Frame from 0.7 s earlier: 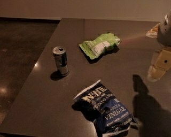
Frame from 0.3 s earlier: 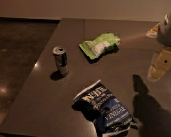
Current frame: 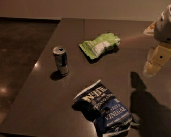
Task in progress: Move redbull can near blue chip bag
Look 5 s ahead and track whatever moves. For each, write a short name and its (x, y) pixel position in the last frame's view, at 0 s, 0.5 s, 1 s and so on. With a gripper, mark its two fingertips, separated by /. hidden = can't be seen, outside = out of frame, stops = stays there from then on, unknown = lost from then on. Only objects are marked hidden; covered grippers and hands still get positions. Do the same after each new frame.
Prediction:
Red Bull can: (61, 61) (61, 61) (61, 61) (61, 61) (61, 61) (61, 61) (61, 61) (61, 61) (61, 61) (68, 59) (79, 61)
robot gripper: (147, 76)/(144, 33) (128, 69)/(129, 32) (112, 66)/(114, 32) (98, 66)/(100, 33) (86, 68)/(88, 36) (74, 70)/(75, 39) (63, 73)/(63, 41) (59, 67)/(59, 46) (54, 62)/(54, 51) (61, 60)/(61, 48) (73, 62)/(71, 50)

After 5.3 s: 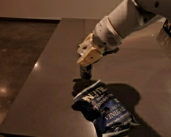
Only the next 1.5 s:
Red Bull can: (86, 63) (89, 69) (90, 72) (91, 74)
robot gripper: (80, 64)/(79, 52) (84, 70)/(81, 57) (85, 73)/(82, 60) (86, 75)/(82, 62)

